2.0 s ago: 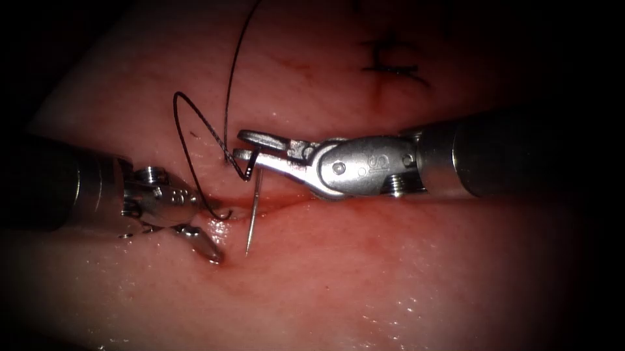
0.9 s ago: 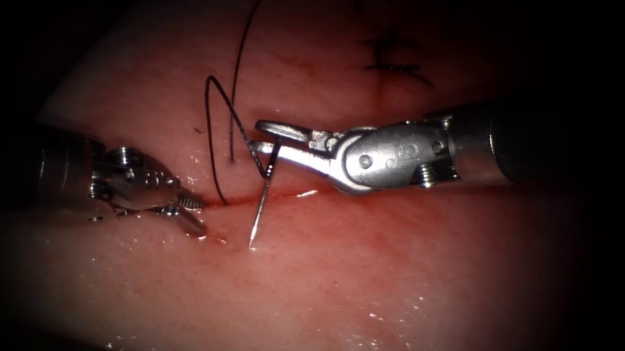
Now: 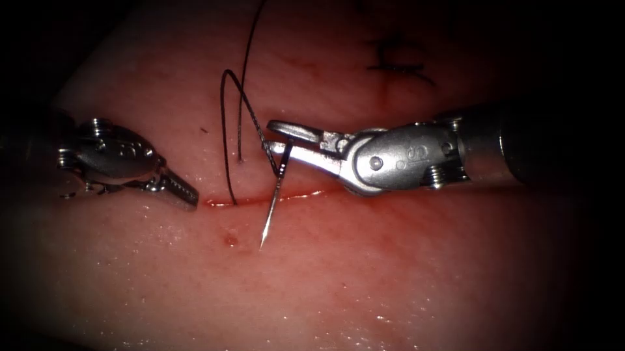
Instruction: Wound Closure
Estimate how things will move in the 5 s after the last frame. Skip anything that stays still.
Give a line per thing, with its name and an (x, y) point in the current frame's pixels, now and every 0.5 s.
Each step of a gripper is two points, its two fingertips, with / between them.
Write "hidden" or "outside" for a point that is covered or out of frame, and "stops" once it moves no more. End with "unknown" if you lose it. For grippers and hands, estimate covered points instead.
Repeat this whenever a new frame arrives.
curved suture needle: (277, 189) (279, 188) (280, 188) (279, 188) (278, 191) (278, 193) (271, 189) (258, 178) (257, 164) (235, 183) (210, 190)
black suture thread: (238, 107) (241, 106) (239, 112) (246, 118) (235, 126) (230, 129) (221, 127) (210, 122) (205, 117) (196, 130) (179, 131)
left gripper: (198, 198)/(195, 207) (223, 201)/(219, 210) (238, 205)/(233, 213) (244, 198)/(239, 204) (231, 216)/(225, 223) (229, 221)/(219, 229) (236, 213)/(220, 223) (227, 206)/(214, 221) (224, 201)/(211, 219) (217, 197)/(205, 216) (203, 183)/(193, 208)
right gripper: (269, 125)/(264, 145) (271, 124)/(267, 145) (272, 124)/(268, 145) (271, 124)/(267, 145) (271, 126)/(266, 147) (271, 127)/(266, 149) (264, 126)/(259, 147) (250, 118)/(244, 137) (246, 106)/(241, 126) (224, 136)/(219, 155) (197, 143)/(192, 164)

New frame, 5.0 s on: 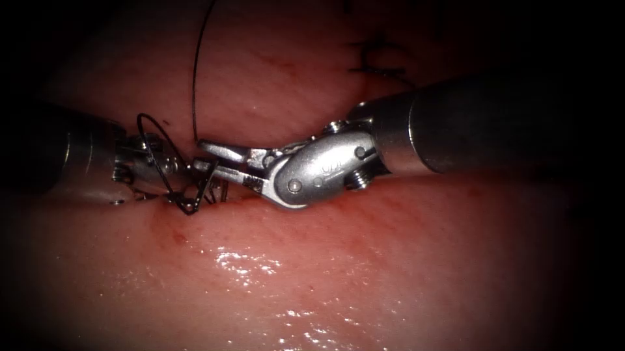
curved suture needle: (210, 190) (218, 188) (227, 186) (232, 182) (226, 172) (220, 162) (215, 152) (215, 149) (218, 149) (218, 150) (209, 152)
black suture thread: (179, 131) (190, 126) (200, 122) (208, 118) (201, 116) (194, 114) (189, 107) (191, 98) (194, 95) (197, 92) (208, 87)
left gripper: (203, 183)/(193, 208) (202, 205)/(195, 224) (201, 226)/(197, 240) (202, 245)/(200, 256) (213, 257)/(212, 268) (224, 269)/(223, 280) (230, 276)/(229, 287) stops
right gripper: (197, 143)/(192, 164) (204, 142)/(199, 162) (210, 140)/(205, 160) (213, 136)/(208, 156) (205, 125)/(199, 144) (197, 114)/(190, 132) (196, 106)/(188, 124) (205, 100)/(194, 118) (207, 98)/(196, 114) (204, 97)/(191, 111) (190, 92)/(178, 103)

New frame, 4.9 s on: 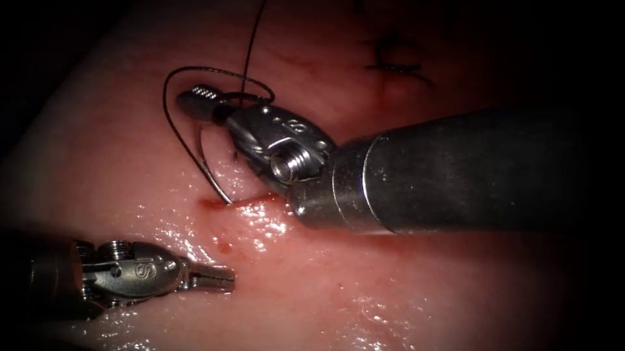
curved suture needle: (209, 151) (211, 154) (216, 161) (221, 168) (224, 173) (223, 174) (221, 173) (218, 170) (215, 169) (215, 179) (216, 185)
black suture thread: (208, 88) (209, 84) (208, 99) (207, 119) (207, 133) (207, 136) (204, 135) (199, 130) (194, 127) (191, 133) (190, 136)
left gripper: (235, 276)/(234, 289) (231, 277)/(229, 289) (226, 278)/(225, 290) (221, 279)/(220, 292) (218, 280)/(217, 292) (218, 280)/(217, 292) (219, 280)/(218, 293) (219, 281)/(218, 294) (220, 282)/(218, 295) (222, 285)/(221, 297) (226, 287)/(225, 298)
right gripper: (189, 91)/(177, 101) (192, 98)/(181, 107) (204, 99)/(202, 125) (219, 99)/(228, 146) (217, 104)/(235, 163) (194, 110)/(214, 169) (180, 112)/(198, 164) (175, 119)/(184, 153) (173, 126)/(175, 147) (189, 132)/(186, 153) (202, 136)/(195, 156)

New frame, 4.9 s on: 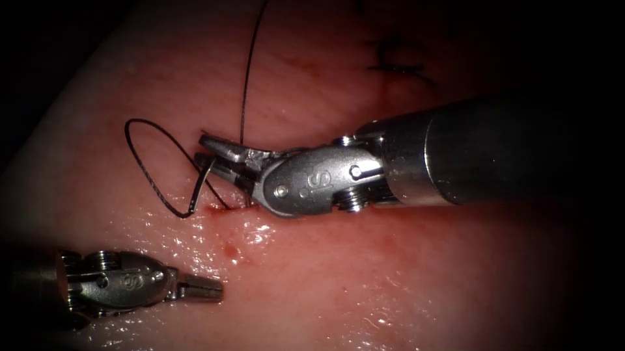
curved suture needle: (215, 187) (220, 177) (225, 168) (230, 162) (232, 158) (234, 154) (234, 150) (233, 149) (231, 158) (224, 177) (216, 201)
black suture thread: (188, 138) (194, 127) (200, 116) (202, 104) (202, 96) (203, 90) (204, 85) (206, 83) (206, 87) (197, 96) (188, 107)
left gripper: (224, 287)/(223, 298) (238, 286)/(237, 298) (252, 286)/(250, 298) (257, 286)/(255, 297) (255, 286)/(253, 298) (253, 288)/(252, 300) (253, 289)/(252, 301) (255, 291)/(253, 303) (254, 296)/(252, 308) (252, 301)/(250, 314) (248, 306)/(246, 319)
right gripper: (201, 137)/(194, 158) (208, 129)/(199, 147) (214, 120)/(204, 137) (219, 113)/(207, 127) (217, 115)/(208, 126) (213, 123)/(208, 131) (211, 127)/(208, 134) (210, 131)/(207, 137) (208, 143)/(206, 149) (201, 161)/(199, 167) (192, 185)/(190, 191)

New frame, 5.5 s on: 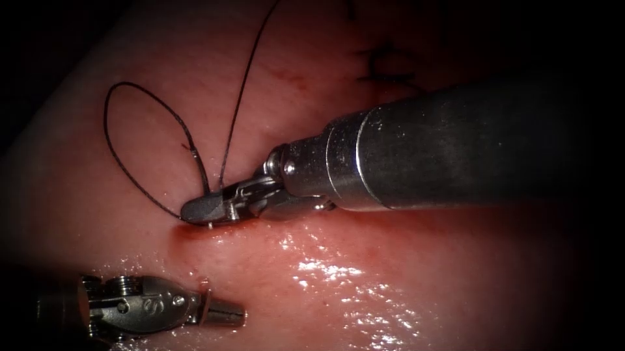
curved suture needle: (207, 226) (206, 226) (213, 217) (227, 204) (230, 202) (231, 203) (228, 205) (217, 226) (204, 247) (190, 266) (186, 283)
black suture thread: (178, 118) (180, 113) (190, 106) (204, 100) (207, 101) (204, 102) (203, 103) (207, 109) (209, 116) (203, 126) (199, 133)
left gripper: (245, 311)/(242, 324) (246, 302)/(243, 315) (242, 294)/(240, 307) (234, 290)/(232, 303) (232, 291)/(230, 303) (230, 292)/(228, 304) (225, 293)/(223, 306) (228, 296)/(226, 308) (230, 299)/(228, 312) (228, 307)/(226, 320) (228, 315)/(226, 328)
right gripper: (184, 208)/(181, 214) (182, 174)/(175, 188) (186, 146)/(174, 168) (200, 140)/(189, 165) (230, 139)/(223, 163) (229, 134)/(222, 154) (212, 153)/(209, 159) (204, 169)/(201, 175) (195, 186)/(192, 192) (187, 206)/(184, 212) (186, 221)/(183, 227)

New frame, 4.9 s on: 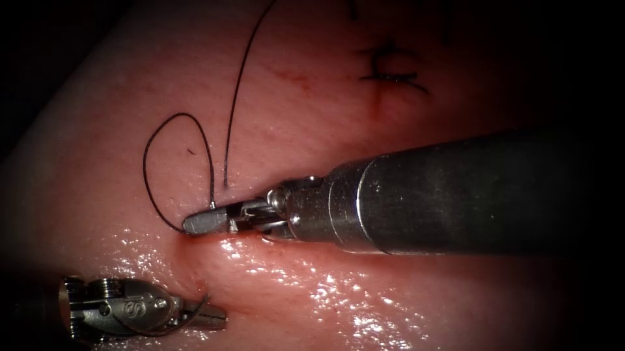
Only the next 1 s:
curved suture needle: (186, 283) (186, 284) (198, 265)
black suture thread: (199, 133) (198, 133) (202, 119)
left gripper: (228, 315)/(226, 328) (228, 315)/(226, 328) (223, 300)/(222, 312)
right gripper: (186, 220)/(183, 227) (186, 221)/(183, 228) (193, 200)/(186, 218)

